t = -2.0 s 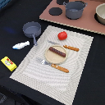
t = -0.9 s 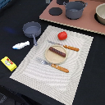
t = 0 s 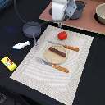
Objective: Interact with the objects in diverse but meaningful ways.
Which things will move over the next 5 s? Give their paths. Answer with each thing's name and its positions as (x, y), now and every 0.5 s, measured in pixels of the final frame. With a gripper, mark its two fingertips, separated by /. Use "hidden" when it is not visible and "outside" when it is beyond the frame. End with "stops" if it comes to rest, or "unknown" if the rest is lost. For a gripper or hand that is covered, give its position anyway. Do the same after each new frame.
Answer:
red toy bell pepper: (63, 36) (63, 36) (63, 36) (63, 36) (63, 36) (62, 36) (62, 35) (63, 35) (68, 34) hidden hidden
gripper: (63, 20)/(65, 17) (62, 26)/(63, 23) (62, 29)/(62, 26) (61, 33)/(61, 30) (62, 34)/(62, 31) (62, 36)/(62, 33) (61, 37)/(61, 34) (61, 38)/(61, 35) (68, 36)/(68, 33) (64, 42)/(65, 38) (53, 55)/(55, 51)

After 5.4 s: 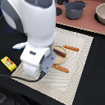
yellow butter box: (9, 64) (9, 64) (9, 64) (9, 64) (9, 64) (9, 64) (9, 64) (9, 64) (7, 65) (9, 62) (18, 53)
gripper: (43, 65)/(46, 60) (39, 70)/(42, 65) (40, 72)/(44, 67) (35, 65)/(39, 60) (23, 61)/(27, 56) (11, 64)/(16, 60) (4, 64)/(9, 61) (3, 66)/(8, 62) (3, 67)/(7, 63) (2, 67)/(7, 64) (7, 65)/(13, 61)

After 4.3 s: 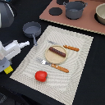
yellow butter box: (5, 66) (14, 57) (24, 48) (33, 39) (44, 31) (55, 23) (63, 25) (67, 31) (67, 36) stops
gripper: (2, 67)/(7, 64) (4, 68)/(9, 64) (15, 56)/(20, 52) (30, 41)/(34, 38) (44, 30)/(47, 26) (53, 24)/(56, 21) (61, 26)/(64, 23) (65, 32)/(68, 29) (67, 31)/(69, 28) (69, 29)/(72, 26) (61, 27)/(64, 24)

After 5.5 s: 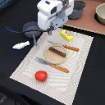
brown toy sausage: (58, 52) (58, 52) (58, 52) (58, 52) (58, 52) (59, 50) (61, 46) (65, 45) (70, 42) (64, 39) (57, 36)
gripper: (54, 29)/(58, 27) (58, 33)/(61, 30) (57, 39)/(59, 36) (58, 46)/(61, 42) (57, 50)/(59, 47) (57, 51)/(59, 47) (60, 48)/(62, 45) (61, 47)/(63, 44) (70, 41)/(72, 38) (64, 35)/(66, 31) (54, 37)/(56, 34)

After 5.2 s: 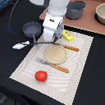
gripper: (52, 36)/(54, 33) (53, 33)/(54, 30) (54, 33)/(56, 30) (56, 23)/(57, 20) (50, 15)/(50, 12) (47, 16)/(45, 13) (38, 26)/(36, 22) (29, 38)/(27, 35) (22, 47)/(21, 43) (14, 46)/(13, 43) (13, 48)/(13, 44)

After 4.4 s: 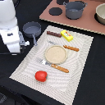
white and blue toy fish: (21, 45) (21, 45) (21, 45) (21, 45) (21, 45) (21, 45) (21, 45) (23, 43) (24, 42) (21, 47) (22, 56)
gripper: (16, 47)/(15, 43) (13, 48)/(12, 44) (14, 48)/(13, 45) (14, 48)/(13, 45) (16, 48)/(15, 44) (16, 47)/(16, 44) (17, 47)/(16, 44) (21, 45)/(19, 42) (21, 43)/(20, 40) (14, 46)/(14, 42) (19, 56)/(21, 52)

